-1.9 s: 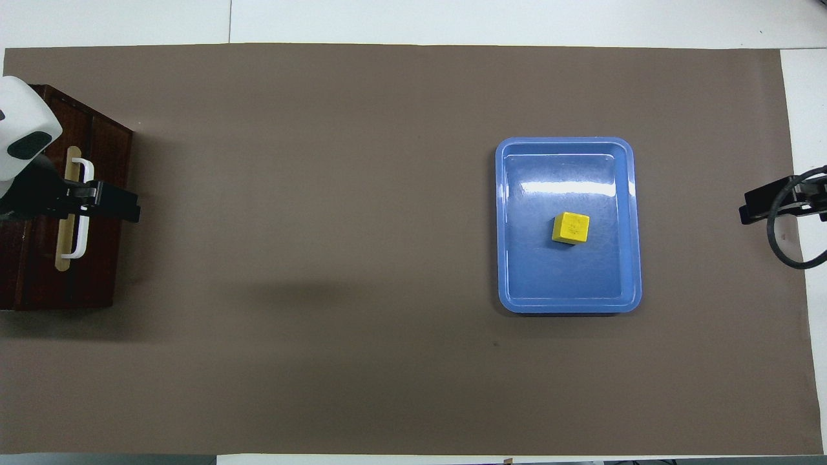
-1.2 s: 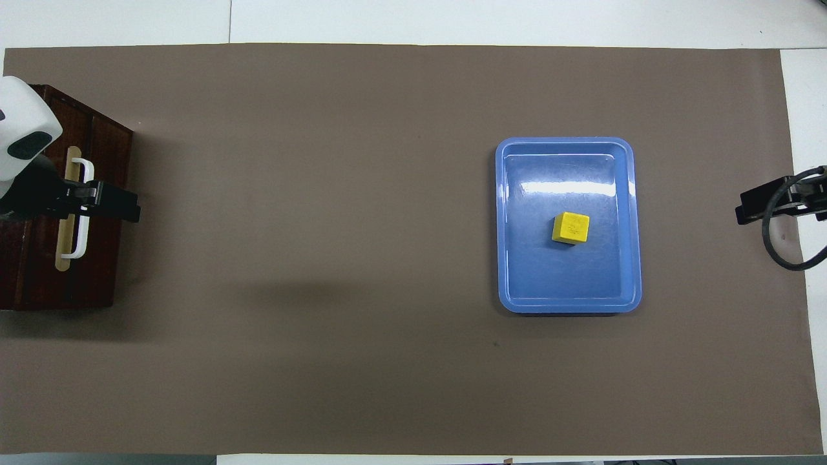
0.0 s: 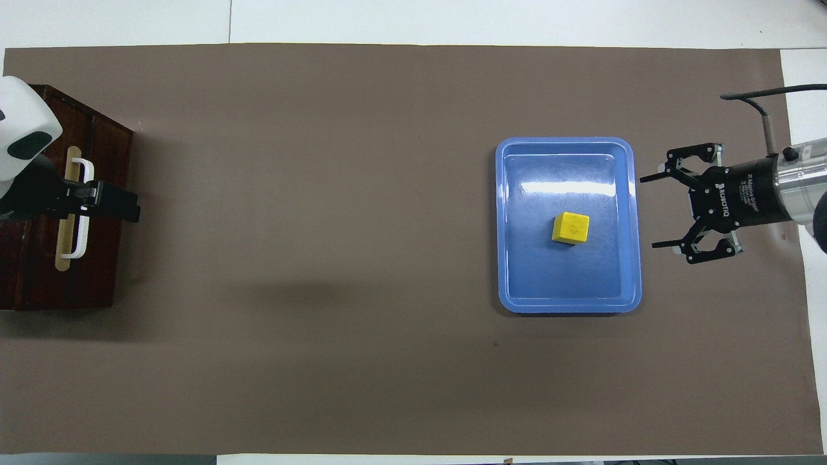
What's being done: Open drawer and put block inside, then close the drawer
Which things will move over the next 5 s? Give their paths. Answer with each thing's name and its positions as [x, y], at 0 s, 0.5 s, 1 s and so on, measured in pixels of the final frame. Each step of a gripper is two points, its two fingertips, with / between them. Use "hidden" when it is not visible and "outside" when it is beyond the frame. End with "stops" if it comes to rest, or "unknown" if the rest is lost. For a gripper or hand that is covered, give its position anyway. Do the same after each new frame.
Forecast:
yellow block: [571, 229] [571, 229] [571, 229] [571, 229] [571, 229] [571, 229] [570, 219] [552, 194] [525, 181] [504, 181] [496, 187]
robot's left gripper: [136, 213]/[71, 211] [136, 213]/[71, 211] [136, 213]/[71, 211] [136, 213]/[71, 211] [138, 213]/[73, 211] [127, 207]/[59, 209] [120, 207]/[51, 199] [141, 190]/[79, 179] [140, 191]/[80, 181] [143, 199]/[85, 190] [155, 200]/[98, 191]
robot's right gripper: [654, 241]/[642, 182] [615, 246]/[615, 195] [597, 244]/[602, 196] [583, 245]/[588, 199] [575, 244]/[580, 199] [574, 242]/[580, 199] [570, 232]/[574, 206] [553, 209]/[555, 181] [529, 193]/[527, 160] [503, 201]/[499, 168] [502, 204]/[498, 170]

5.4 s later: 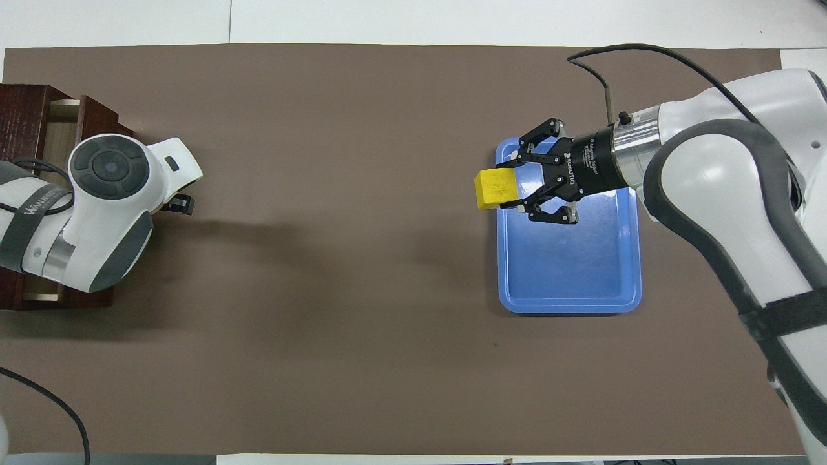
yellow block: [496, 187] [497, 187] [499, 186] [499, 185] [477, 187] [420, 193] [387, 202] [380, 207] stops
wooden drawer with white handle: [44, 201] [76, 201] [89, 201] stops
robot's left gripper: [175, 202]/[119, 190] [212, 205]/[158, 191] [225, 207]/[173, 192] [233, 197]/[175, 187] [287, 175]/[231, 198] [316, 172]/[288, 226] [337, 171]/[333, 233] [353, 174]/[357, 238] [365, 183]/[369, 246] [361, 193]/[364, 229] [362, 192]/[365, 228]
robot's right gripper: [502, 204]/[498, 170] [504, 203]/[499, 170] [504, 202]/[500, 169] [505, 202]/[500, 168] [501, 197]/[498, 163] [426, 211]/[424, 176] [391, 221]/[390, 185] [384, 227]/[382, 192] stops

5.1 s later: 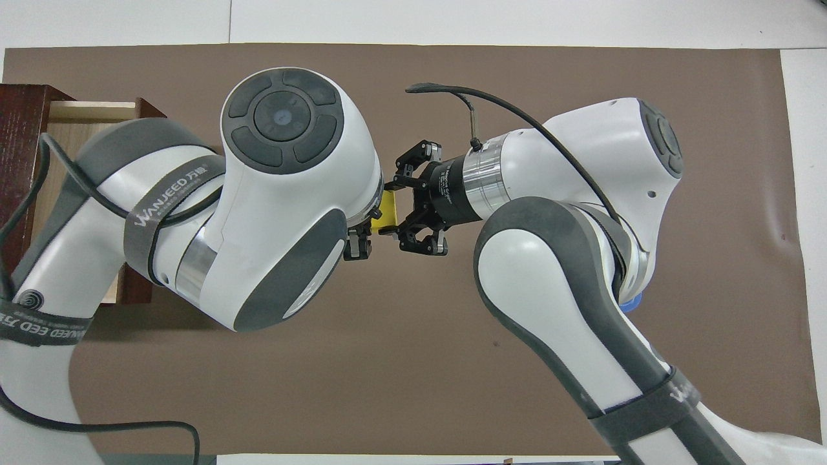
yellow block: [379, 209] [360, 202] [234, 167] [121, 162] [82, 177] [92, 190] [104, 199] [107, 204] stops
robot's left gripper: [362, 192]/[365, 228] [351, 184]/[354, 220] [238, 146]/[235, 181] [107, 138]/[98, 172] [62, 152]/[56, 185] [80, 172]/[77, 203] [97, 182]/[95, 213] [102, 188]/[100, 218] [97, 181]/[96, 226] [112, 141]/[112, 199] [190, 159]/[186, 214]
robot's right gripper: [384, 230]/[382, 191] [391, 236]/[393, 174] [545, 163]/[550, 99] [630, 187]/[602, 130] [714, 194]/[658, 164] [801, 194]/[729, 194] outside/[754, 223] [816, 220]/[742, 224] [808, 214]/[736, 218] stops

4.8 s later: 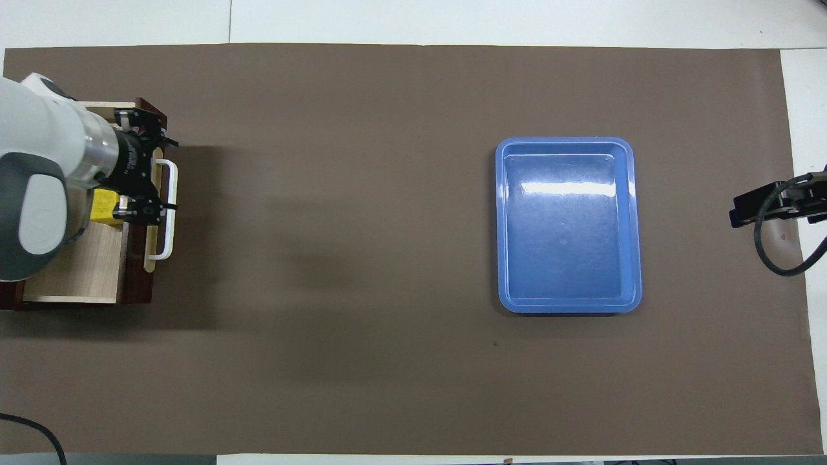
wooden drawer with white handle: [93, 201] [93, 201] [93, 202] [63, 203] [30, 202] [15, 201] stops
robot's left gripper: [176, 145]/[175, 203] [177, 166]/[172, 220] [155, 170]/[150, 223] [126, 169]/[119, 222] [62, 171]/[54, 225] [69, 171]/[60, 224] [129, 161]/[106, 215] [135, 202]/[74, 230] [126, 222]/[60, 226] stops

